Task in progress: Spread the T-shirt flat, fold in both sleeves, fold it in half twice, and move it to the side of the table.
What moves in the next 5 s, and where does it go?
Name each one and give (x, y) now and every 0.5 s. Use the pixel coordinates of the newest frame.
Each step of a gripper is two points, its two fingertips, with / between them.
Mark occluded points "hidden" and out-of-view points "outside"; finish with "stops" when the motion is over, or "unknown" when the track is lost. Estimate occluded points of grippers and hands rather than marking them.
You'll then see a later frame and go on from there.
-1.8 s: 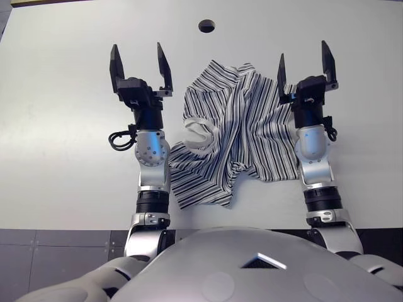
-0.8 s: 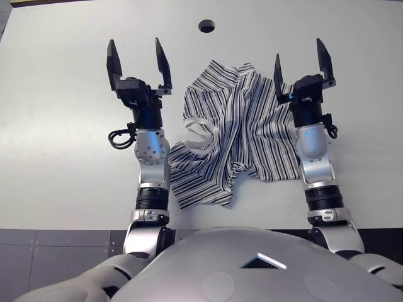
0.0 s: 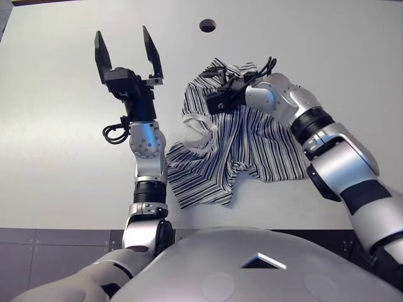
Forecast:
black-and-white striped T-shirt: (234, 131) (285, 104) (290, 102) (290, 101) (282, 113) (264, 138) (253, 146) (253, 146) (245, 140) (237, 134) (239, 134)
left gripper: (98, 31)/(144, 26) (108, 28)/(152, 28) (185, 46)/(214, 72) (274, 110)/(271, 132) (284, 156)/(269, 178) (216, 167)/(211, 195) (215, 132)/(214, 172) (230, 81)/(227, 117) (208, 46)/(209, 75) (179, 18)/(202, 34) (211, 84)/(225, 100)
right gripper: (206, 96)/(200, 75) (319, 57)/(339, 38) (334, 7)/(380, 0) outside outside (335, 0)/(387, 0) (332, 1)/(385, 0) (325, 9)/(373, 0) (314, 19)/(361, 0) (297, 48)/(330, 21) (279, 77)/(292, 47)

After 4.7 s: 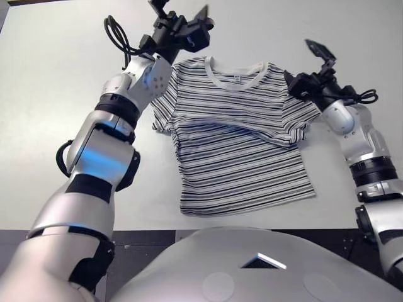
left gripper: (169, 0)/(207, 5) (249, 158)/(241, 183) (238, 165)/(230, 189) (195, 126)/(200, 155) (139, 53)/(166, 94) (121, 77)/(129, 106) (154, 62)/(151, 87) (152, 76)/(149, 93) (150, 86)/(148, 96) (149, 87)/(147, 91) (165, 79)/(166, 84)
right gripper: (285, 70)/(305, 40) (275, 82)/(281, 54) (265, 77)/(271, 49) (260, 64)/(271, 32) (254, 46)/(276, 8) (293, 16)/(353, 0) (285, 36)/(330, 0) (282, 40)/(323, 0) (280, 43)/(318, 0) (280, 45)/(319, 3) (284, 48)/(323, 9)

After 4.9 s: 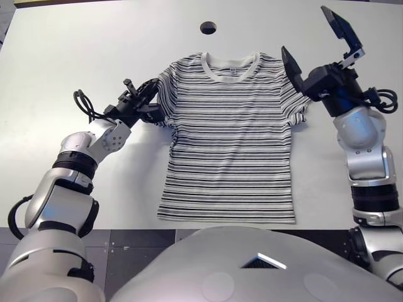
left gripper: (159, 79)/(159, 83) (191, 81)/(194, 88) (183, 59)/(191, 79) (156, 31)/(176, 51) (136, 18)/(164, 38) (138, 19)/(167, 39) (141, 24)/(169, 43) (143, 28)/(171, 48) (145, 33)/(173, 52) (113, 101)/(131, 120) (164, 176)/(163, 193)
right gripper: (283, 46)/(322, 6) (290, 54)/(326, 21) (339, 79)/(361, 52) (318, 93)/(328, 68) (311, 96)/(312, 73) (309, 91)/(309, 80) (295, 90)/(296, 80) (278, 90)/(279, 79) (260, 89)/(263, 77) (313, 102)/(326, 78) (287, 192)/(278, 175)

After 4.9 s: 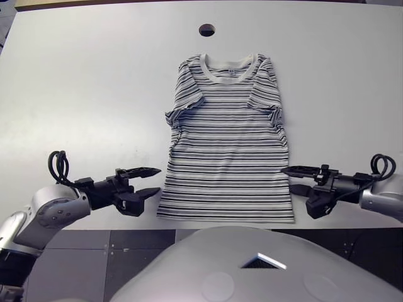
black-and-white striped T-shirt: (227, 140) (227, 140) (227, 140) (229, 132) (232, 104) (228, 98) (228, 98) (224, 119) (219, 139) (193, 144) (193, 144)
left gripper: (161, 171)/(161, 189) (177, 196)/(171, 212) (177, 204)/(174, 208) (182, 171)/(181, 176) (174, 89)/(176, 93) (167, 74)/(171, 79) (148, 47)/(167, 62) (94, 58)/(131, 69) (41, 69)/(94, 75) (42, 70)/(94, 75) (128, 136)/(146, 167)
right gripper: (288, 188)/(280, 171) (281, 209)/(268, 195) (278, 211)/(275, 208) (280, 178)/(278, 172) (288, 72)/(289, 66) (276, 65)/(279, 57) (274, 57)/(291, 36) (253, 127)/(257, 110) (232, 197)/(223, 185) (176, 196)/(164, 182) (256, 157)/(255, 131)

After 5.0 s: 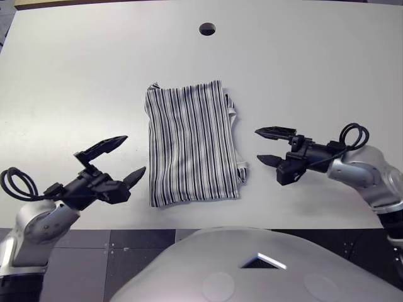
black-and-white striped T-shirt: (193, 144) (193, 144) (193, 142) (192, 136) (192, 131) (189, 118) (186, 102) (185, 98) (225, 97) (326, 91) (387, 89)
left gripper: (128, 136)/(146, 167) (144, 169)/(144, 203) (171, 165)/(166, 197) (169, 158)/(165, 181) (167, 151)/(165, 164) (162, 129)/(162, 137) (153, 88)/(158, 99) (133, 61)/(144, 73) (109, 54)/(122, 61) (102, 55)/(117, 56) (110, 56)/(126, 53)
right gripper: (256, 157)/(255, 131) (251, 177)/(241, 157) (237, 183)/(225, 164) (235, 172)/(225, 158) (233, 161)/(225, 152) (226, 130)/(222, 123) (217, 90)/(219, 77) (200, 84)/(208, 54) (219, 84)/(230, 49) (321, 93)/(336, 73) (356, 86)/(379, 76)

